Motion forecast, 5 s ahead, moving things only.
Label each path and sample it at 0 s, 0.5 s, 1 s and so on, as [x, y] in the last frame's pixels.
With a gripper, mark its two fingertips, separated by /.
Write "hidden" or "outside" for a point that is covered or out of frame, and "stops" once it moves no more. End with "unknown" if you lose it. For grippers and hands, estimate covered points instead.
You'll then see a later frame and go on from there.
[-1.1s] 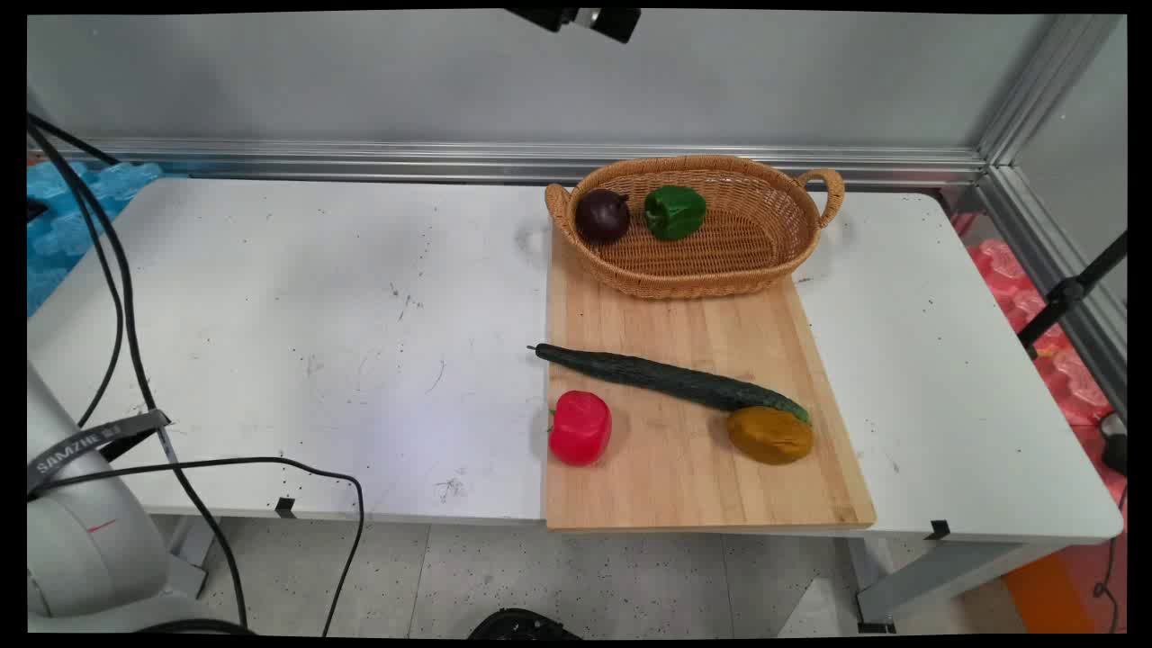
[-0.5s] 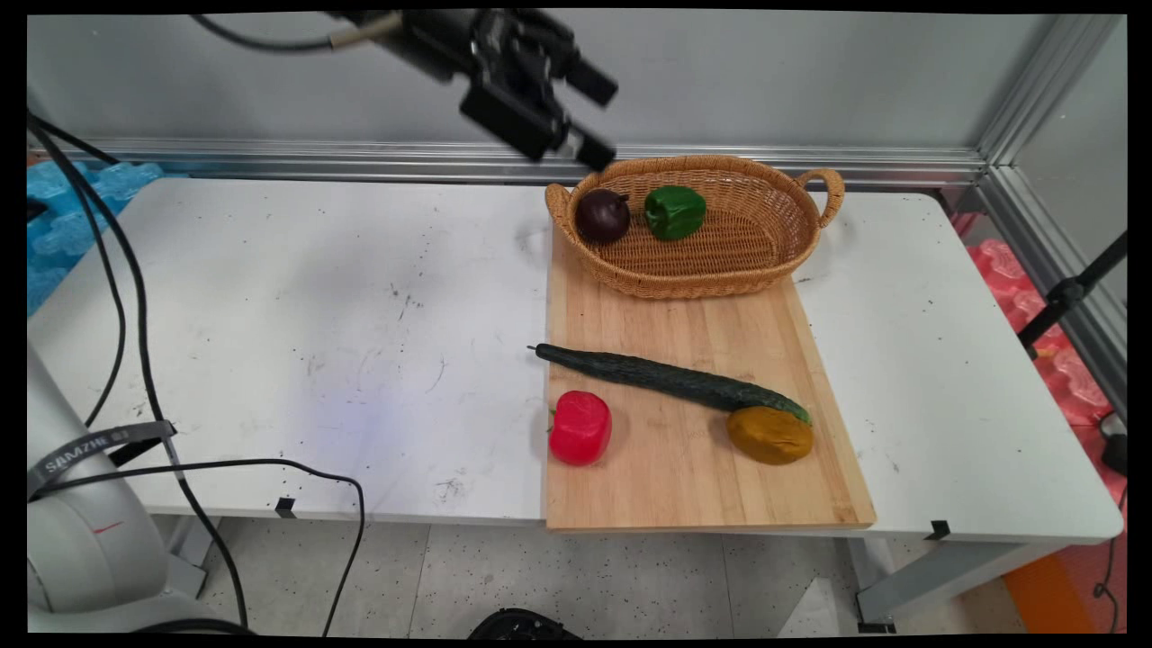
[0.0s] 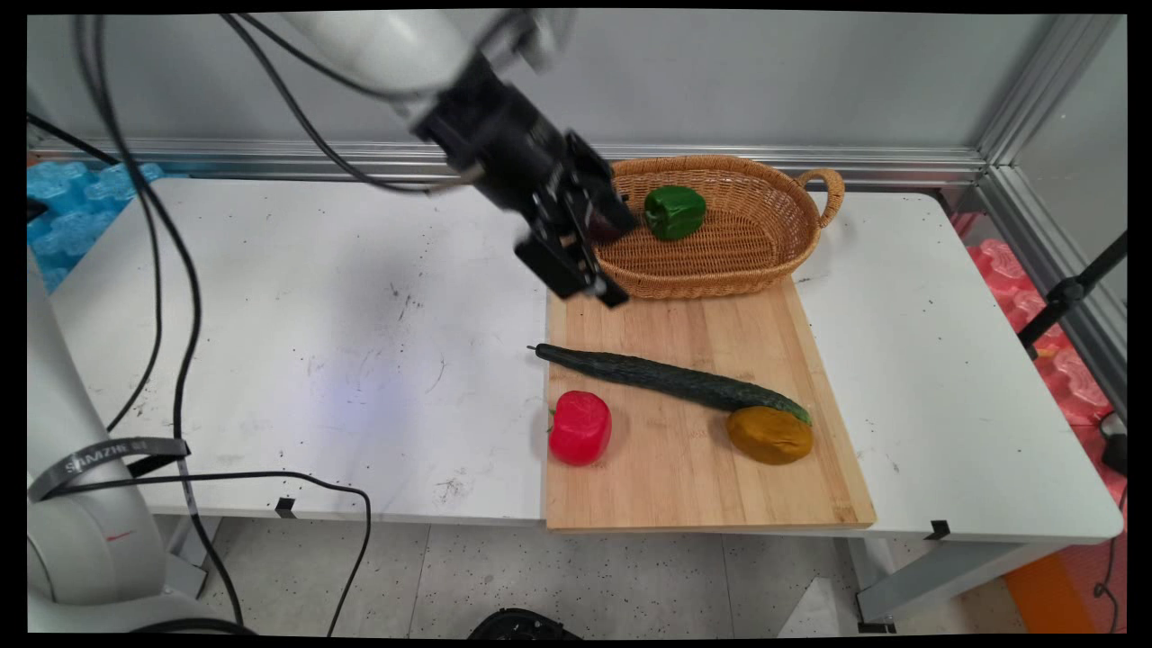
long green cucumber: [673, 380] [673, 380] [673, 380] [673, 381] [675, 386] [680, 341] [686, 289] [694, 245] [706, 237] [718, 229] [727, 223]
black robot gripper: [617, 299]/[628, 223] [638, 346]/[650, 276] [660, 393]/[672, 328] [671, 411]/[683, 353] [679, 402]/[685, 374] [686, 356]/[690, 331] [692, 303]/[696, 278] [699, 259]/[703, 234] [712, 250]/[714, 226] [725, 241]/[726, 218] [734, 234]/[734, 212]

